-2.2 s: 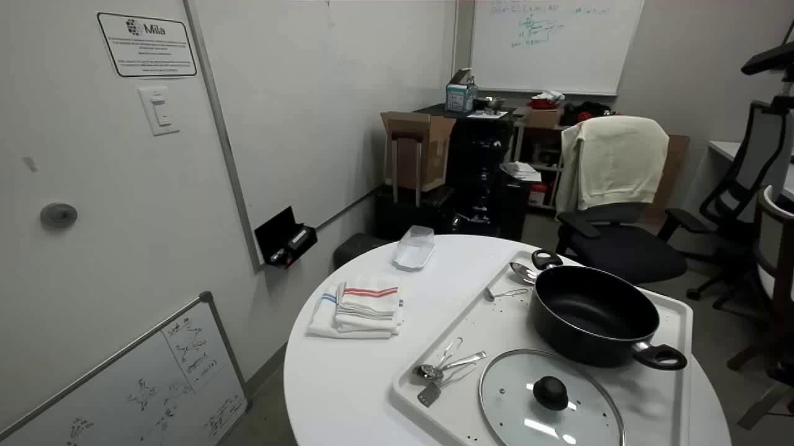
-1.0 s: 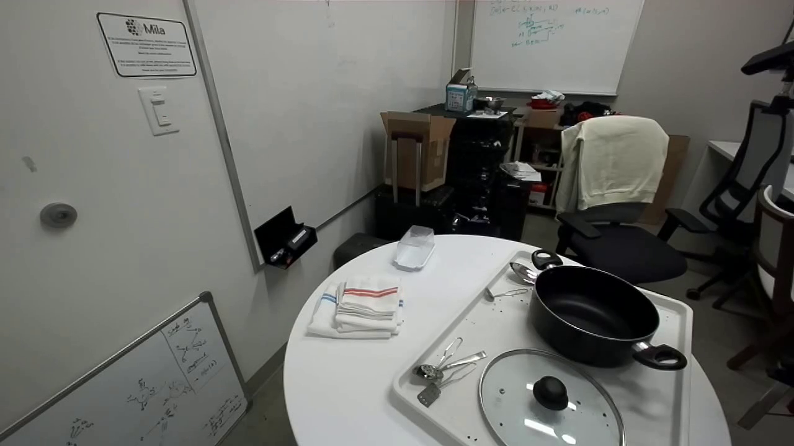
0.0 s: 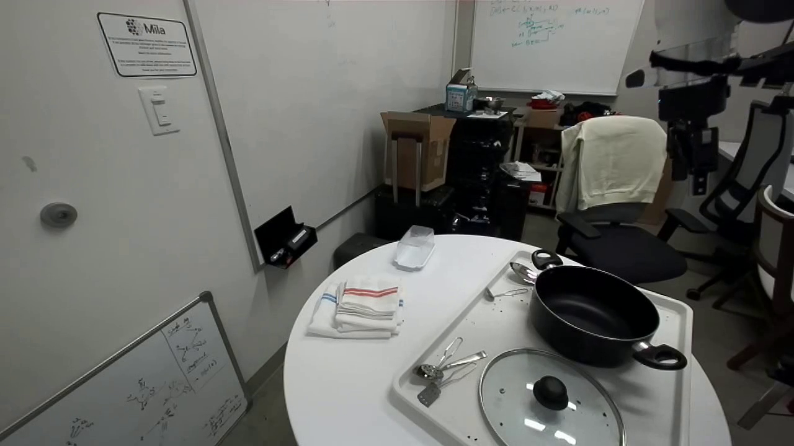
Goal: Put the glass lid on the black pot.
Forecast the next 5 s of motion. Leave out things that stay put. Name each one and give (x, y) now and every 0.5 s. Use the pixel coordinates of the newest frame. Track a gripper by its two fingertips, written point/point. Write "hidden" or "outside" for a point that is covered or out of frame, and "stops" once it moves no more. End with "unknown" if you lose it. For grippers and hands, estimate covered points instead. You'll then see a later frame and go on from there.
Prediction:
glass lid with black knob: (551, 404) (551, 404) (551, 404) (551, 404) (551, 404) (551, 404) (551, 404) (549, 403) (546, 401) (544, 391) (542, 380)
gripper: (679, 179)/(696, 196) (629, 227)/(656, 252) (595, 268)/(629, 299) (580, 307)/(618, 342) (568, 339)/(610, 378) (552, 355)/(590, 394) (537, 366)/(573, 405) (533, 377)/(556, 404) (533, 378)/(551, 398) (529, 372)/(547, 392) (528, 351)/(547, 371)

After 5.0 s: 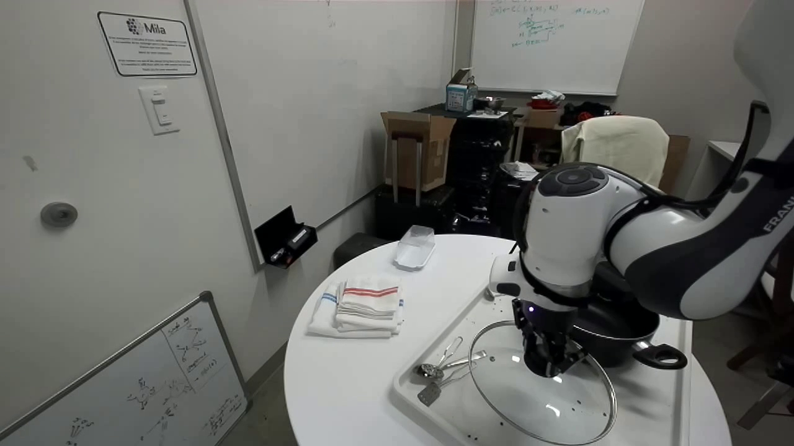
glass lid with black knob: (542, 380) (549, 366) (561, 348) (574, 315) (592, 290) (605, 277) (607, 282) (604, 287) (601, 291) stops
gripper: (528, 351)/(547, 371) (536, 335)/(556, 356) (547, 317)/(567, 338) (560, 287)/(578, 305) (581, 265)/(596, 280) (595, 253)/(608, 266) (598, 260)/(610, 273) (592, 266)/(603, 279) (591, 270)/(602, 283) stops

